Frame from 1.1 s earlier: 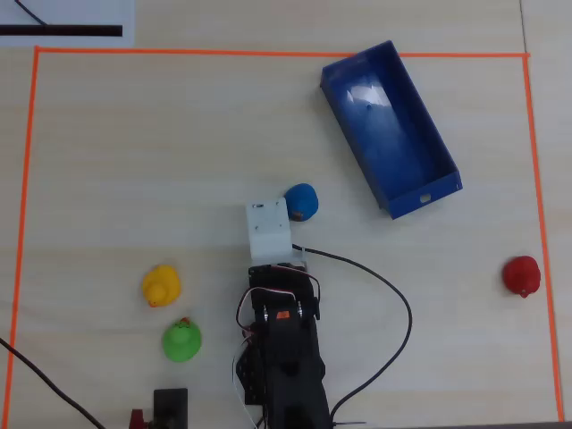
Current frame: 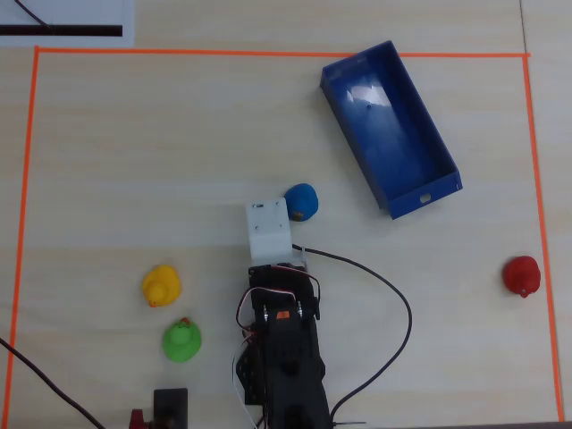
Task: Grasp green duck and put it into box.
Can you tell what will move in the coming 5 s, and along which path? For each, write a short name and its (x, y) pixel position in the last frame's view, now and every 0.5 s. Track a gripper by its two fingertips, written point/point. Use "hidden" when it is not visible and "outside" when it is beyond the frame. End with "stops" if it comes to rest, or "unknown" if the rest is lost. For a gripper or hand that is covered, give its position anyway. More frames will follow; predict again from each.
gripper: (276, 268)/(275, 268) (276, 268)/(275, 268) (275, 268)/(274, 268) (279, 269)/(279, 269) (218, 266)/(198, 280) (177, 313)/(130, 338) (189, 319)/(141, 340) (209, 325)/(164, 344) (213, 329)/(168, 347) (212, 332)/(167, 349) (209, 324)/(200, 326)

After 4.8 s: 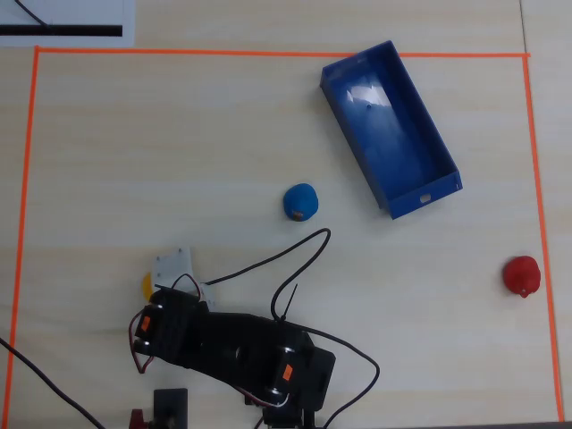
green duck: hidden (206, 326) (265, 216) (338, 121) (393, 77) hidden hidden (391, 121) stops
gripper: (210, 328)/(177, 338) (216, 319)/(208, 320) (236, 219)/(227, 220) (365, 110)/(357, 106) (402, 92)/(396, 87) (404, 107)/(398, 103) (404, 126)/(384, 118) (382, 105)/(382, 105) (282, 244)/(282, 244) (278, 267)/(278, 267) (278, 267)/(274, 267)

